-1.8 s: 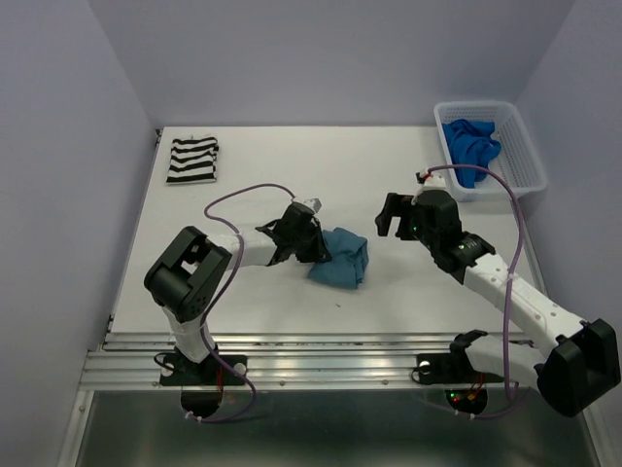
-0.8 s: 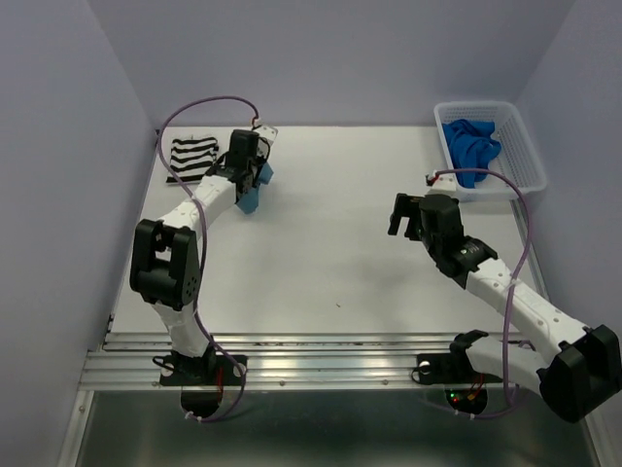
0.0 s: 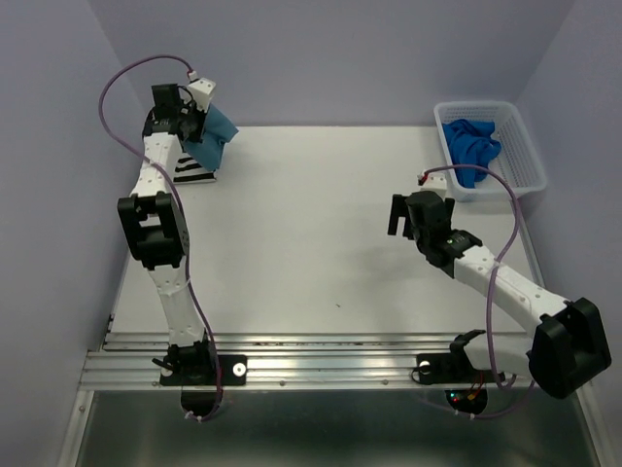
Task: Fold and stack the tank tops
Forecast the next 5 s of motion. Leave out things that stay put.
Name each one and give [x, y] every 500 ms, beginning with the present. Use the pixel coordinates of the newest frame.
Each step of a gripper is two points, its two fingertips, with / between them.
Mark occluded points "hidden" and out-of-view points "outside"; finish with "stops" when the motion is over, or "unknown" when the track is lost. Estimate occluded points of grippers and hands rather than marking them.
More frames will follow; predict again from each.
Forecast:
folded teal tank top: [208, 137] [202, 151] [191, 155] stops
bright blue tank top: [471, 149] [471, 149] [471, 149] [471, 149] [471, 149] [469, 149] [447, 146] [326, 177] [313, 255] stops
robot's left gripper: [202, 130]/[204, 131] [196, 145]/[198, 145] [167, 156]/[192, 155] [154, 128]/[181, 122] [170, 131]/[198, 119] [208, 167]/[234, 158] [215, 194]/[239, 185] [211, 216]/[234, 201] [230, 263]/[251, 246] [214, 265]/[235, 242] [210, 241]/[227, 224]
robot's right gripper: [396, 218]/[430, 220] [394, 212]/[428, 213] [393, 209]/[427, 210] [394, 195]/[428, 197] [457, 137]/[486, 151] [474, 162]/[474, 162] [454, 80]/[454, 80] [376, 147]/[388, 142] [385, 223]/[411, 227] [328, 312]/[351, 293] [323, 328]/[342, 305]

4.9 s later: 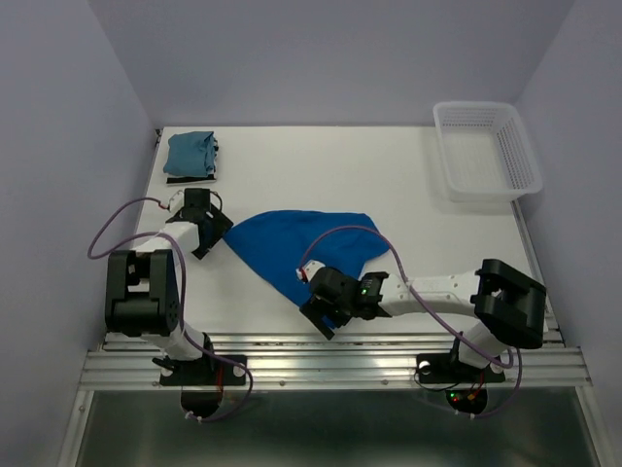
bright blue tank top: [310, 255] [308, 253] [305, 252] [305, 252] [306, 252] [307, 252] [275, 233] [295, 162] [315, 148] [315, 208] [315, 208]
robot's left gripper: [208, 248]/[227, 228] [226, 228]/[231, 223] [228, 244]/[228, 244] [221, 256]/[244, 239] [228, 240]/[243, 232] [237, 231]/[237, 231] [190, 140]/[190, 140] [217, 93]/[217, 93] [233, 93]/[233, 93] [208, 213]/[234, 196] [235, 211]/[261, 194]
robot's right gripper: [321, 328]/[341, 304] [329, 314]/[334, 310] [338, 296]/[338, 296] [348, 301]/[348, 301] [347, 297]/[347, 297] [351, 282]/[351, 282] [358, 212]/[358, 212] [383, 119]/[383, 119] [396, 113]/[396, 113] [309, 309]/[316, 277] [332, 210]/[360, 195]

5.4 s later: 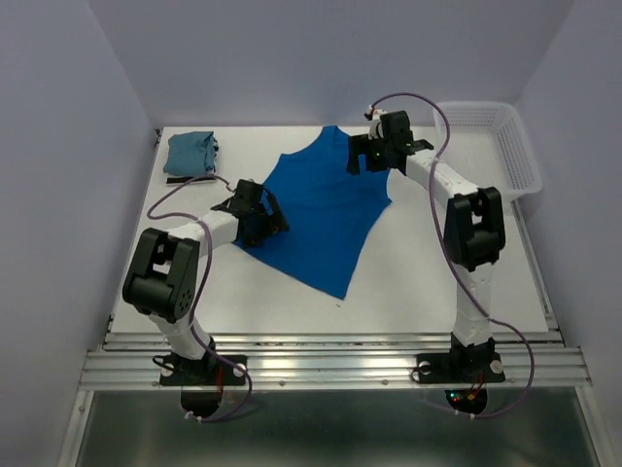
bright blue tank top: [317, 208] [315, 208] [320, 224] [326, 232] [328, 233] [328, 233] [328, 233] [327, 233] [327, 233] [327, 230] [326, 223]
robot's left gripper: [263, 241]/[288, 228] [261, 217]/[286, 205] [262, 206]/[288, 198] [257, 216]/[285, 209] [249, 302]/[277, 287] [262, 305]/[276, 293] [269, 293]/[269, 293] [264, 295]/[264, 295] [264, 293]/[264, 293] [268, 277]/[268, 277] [263, 252]/[263, 252]
robot's right gripper: [345, 170]/[370, 165] [351, 190]/[375, 189] [375, 235]/[400, 244] [382, 240]/[409, 249] [418, 228]/[445, 245] [428, 233]/[454, 252] [427, 237]/[452, 255] [422, 250]/[439, 261] [428, 257]/[428, 257] [427, 249]/[427, 249] [425, 229]/[425, 229]

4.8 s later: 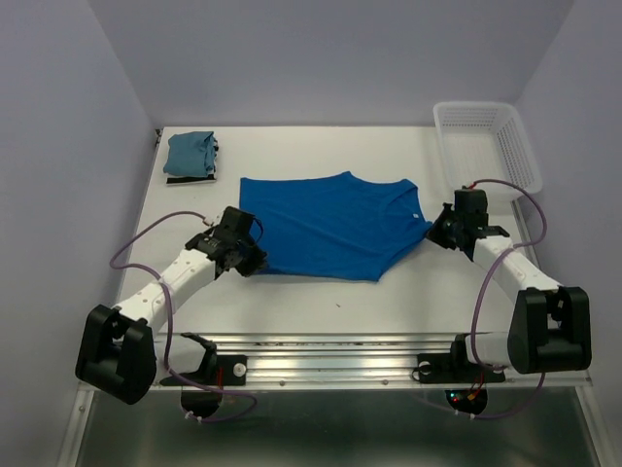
bright blue tank top: [328, 226] [325, 219] [323, 214] stops
robot's left gripper: [266, 264]/[266, 264] [256, 244]/[256, 244] [253, 231]/[253, 231] [251, 232]/[251, 232] [245, 227]/[255, 220] [234, 225]/[259, 208] [226, 250]/[252, 232] [225, 250]/[250, 231] [226, 253]/[251, 234] [246, 239]/[271, 223] [266, 228]/[290, 215]
robot's right gripper: [426, 234]/[426, 235] [424, 219]/[424, 220] [420, 212]/[420, 212] [416, 209]/[416, 209] [413, 203]/[416, 205] [371, 200]/[397, 205] [344, 228]/[368, 229] [331, 221]/[354, 222] [325, 185]/[351, 185] [355, 201]/[384, 204] [371, 204]/[397, 211]

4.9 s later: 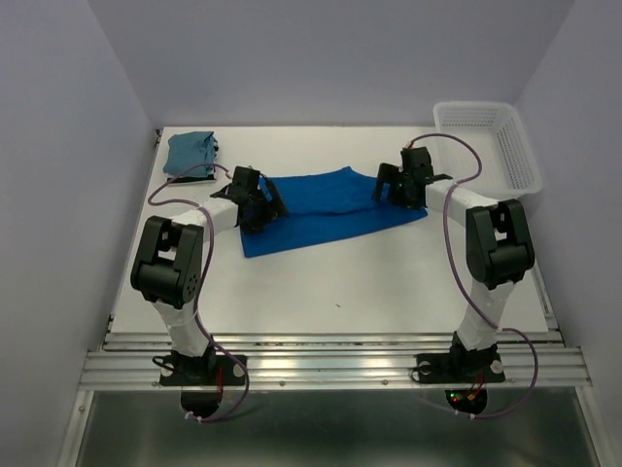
bright blue tank top: [324, 210] [326, 226] [329, 242] [330, 252] stops
robot's left gripper: [264, 229]/[289, 215] [265, 250]/[289, 237] [246, 249]/[273, 233] [230, 218]/[255, 204] [238, 220]/[254, 212] [251, 215]/[251, 215] [251, 215]/[251, 215] [253, 206]/[253, 206] [255, 209]/[255, 209] [253, 211]/[253, 211] [253, 215]/[253, 215]
robot's right gripper: [371, 198]/[397, 205] [381, 234]/[408, 243] [386, 240]/[413, 248] [372, 192]/[402, 193] [372, 198]/[400, 199] [375, 199]/[402, 202] [378, 199]/[406, 201] [385, 209]/[412, 212] [347, 198]/[370, 195] [351, 207]/[354, 207] [357, 205]/[357, 205]

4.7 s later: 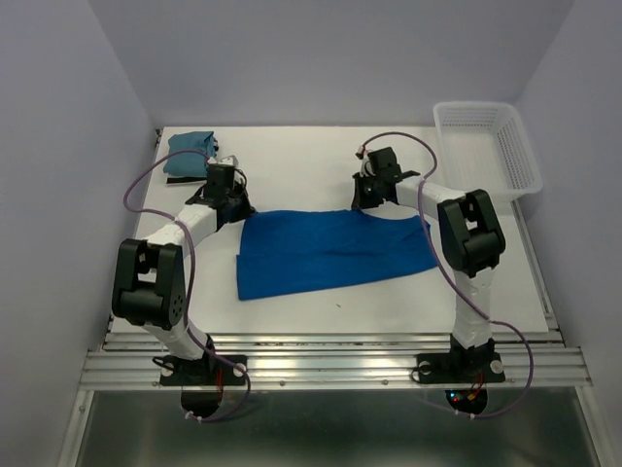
bright blue tank top: [330, 251] [332, 258] [333, 264] [333, 266] [333, 267] [334, 267] [335, 267] [337, 271] [335, 278] [334, 283] [333, 284]
robot's left gripper: [252, 212]/[252, 212] [254, 225]/[254, 225] [244, 249]/[244, 249] [245, 260]/[245, 260] [242, 276]/[248, 271] [236, 283]/[251, 269] [247, 263]/[262, 251] [264, 268]/[280, 259] [256, 276]/[273, 266] [253, 281]/[268, 270] [252, 281]/[268, 270]
robot's right gripper: [351, 208]/[351, 208] [364, 209]/[364, 209] [371, 235]/[371, 235] [371, 245]/[371, 245] [373, 267]/[380, 267] [377, 248]/[405, 251] [385, 213]/[415, 220] [393, 241]/[423, 248] [392, 242]/[421, 252] [398, 252]/[427, 264] [395, 244]/[422, 258]

